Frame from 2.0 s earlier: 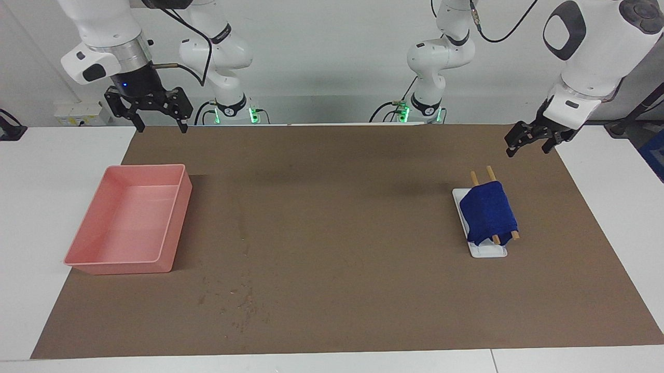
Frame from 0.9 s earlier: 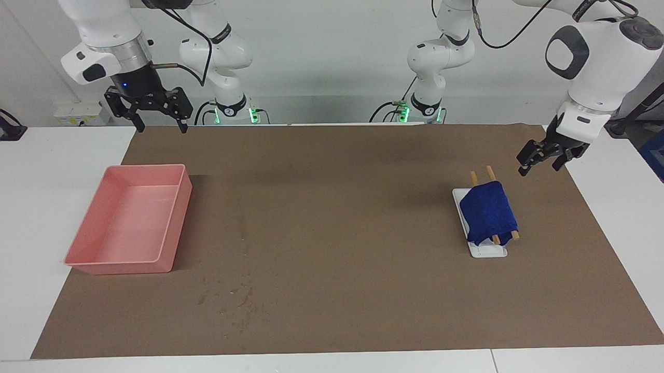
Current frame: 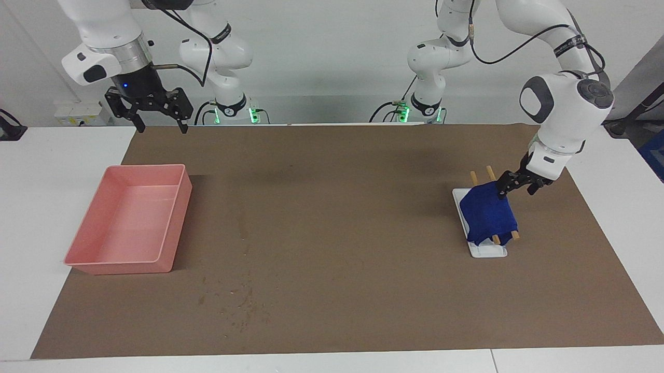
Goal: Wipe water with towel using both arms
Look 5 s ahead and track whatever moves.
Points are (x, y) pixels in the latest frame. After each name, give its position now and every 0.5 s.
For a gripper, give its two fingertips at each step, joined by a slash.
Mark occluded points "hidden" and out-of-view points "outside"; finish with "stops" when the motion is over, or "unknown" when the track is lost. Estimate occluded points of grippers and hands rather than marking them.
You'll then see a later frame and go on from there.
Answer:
robot's left gripper: (502, 196)/(530, 191) (493, 199)/(519, 194) (492, 199)/(513, 196) (491, 198)/(503, 196) (496, 193)/(505, 192) (498, 192)/(506, 191) (491, 191)/(519, 187) (491, 193)/(513, 190) (501, 192)/(504, 191) (501, 191)/(503, 191) (504, 182)/(506, 182)

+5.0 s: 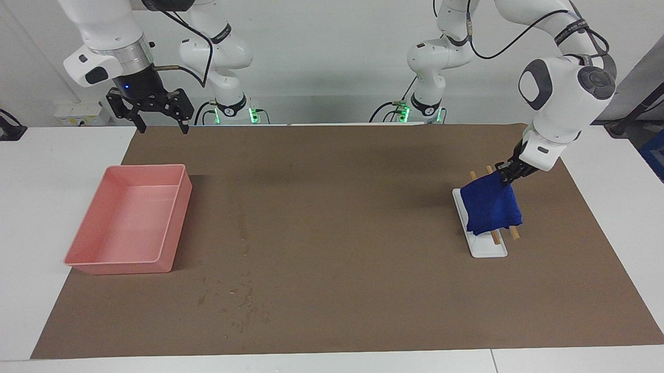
blue towel: (490, 203) (487, 193) (456, 183) (428, 173) (401, 167) (373, 169) (352, 160) (343, 162) (341, 167) (339, 165) (333, 167)
robot's left gripper: (504, 182)/(506, 182) (495, 173)/(497, 172) (466, 162)/(468, 161) (434, 154)/(435, 153) (396, 150)/(396, 149) (380, 150)/(380, 149) (359, 145)/(359, 144) (348, 143)/(347, 141) stops
robot's right gripper: (145, 130)/(185, 131) (145, 130)/(185, 131) (163, 129)/(200, 131) (209, 121)/(237, 127) (269, 115)/(286, 129) (298, 121)/(308, 141) (319, 131)/(326, 153) (322, 136)/(328, 160) (326, 139)/(331, 161) (334, 147)/(336, 155) (331, 151)/(332, 153)

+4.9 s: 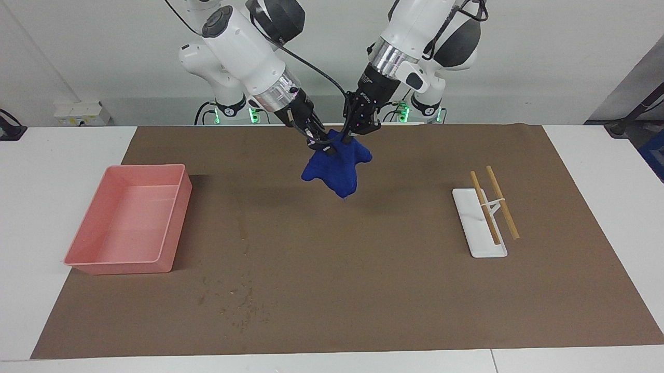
blue towel: (337, 164) (306, 189) (275, 214) (243, 239) (223, 269) (235, 260) (242, 240) (242, 222) (243, 201) (245, 182) (245, 165)
robot's left gripper: (345, 141)/(344, 140) (350, 146)/(343, 134) (363, 148)/(364, 126) (416, 152)/(428, 133) (479, 149)/(503, 136) (516, 135)/(545, 128) (522, 124)/(554, 117) (520, 125)/(552, 119) stops
robot's right gripper: (332, 151)/(333, 153) (312, 159)/(313, 161) (267, 184)/(268, 186) (244, 225)/(247, 227) (225, 252)/(228, 253) (238, 241)/(240, 242) (241, 221)/(243, 223) (240, 205)/(242, 207) (240, 184)/(242, 186) (240, 169)/(242, 171) (240, 153)/(242, 154)

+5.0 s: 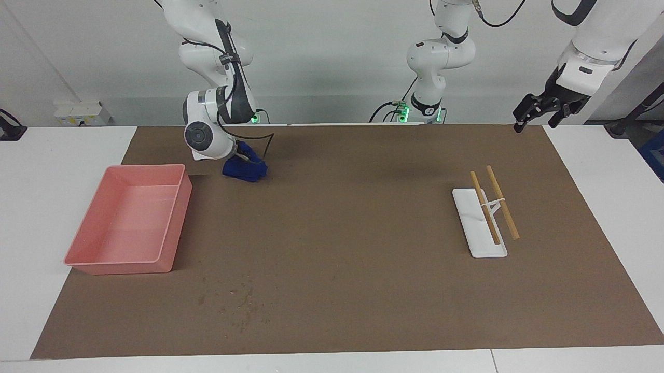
blue towel: (245, 165) (246, 153) (252, 143) (247, 141) (240, 144) (226, 154) (187, 156) (148, 191) (138, 216) (144, 220) (144, 220)
robot's right gripper: (240, 153)/(242, 154) (241, 140)/(243, 141) (245, 132)/(247, 133) (231, 135)/(233, 136) (227, 137)/(229, 138) (211, 143)/(214, 144) (177, 134)/(180, 135) (138, 173)/(141, 174) (130, 204)/(132, 205) (143, 211)/(150, 213) (119, 192)/(144, 202)

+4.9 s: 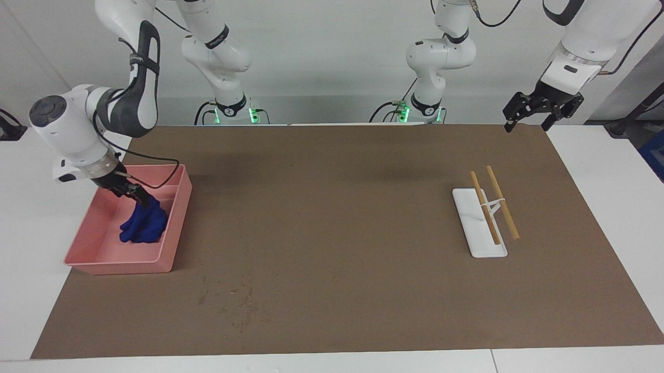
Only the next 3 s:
robot's right gripper: (122, 195)/(146, 205) (109, 168)/(139, 177) (123, 142)/(160, 148) (134, 139)/(171, 145) (134, 135)/(171, 142) (137, 126)/(174, 132) (133, 125)/(171, 130)

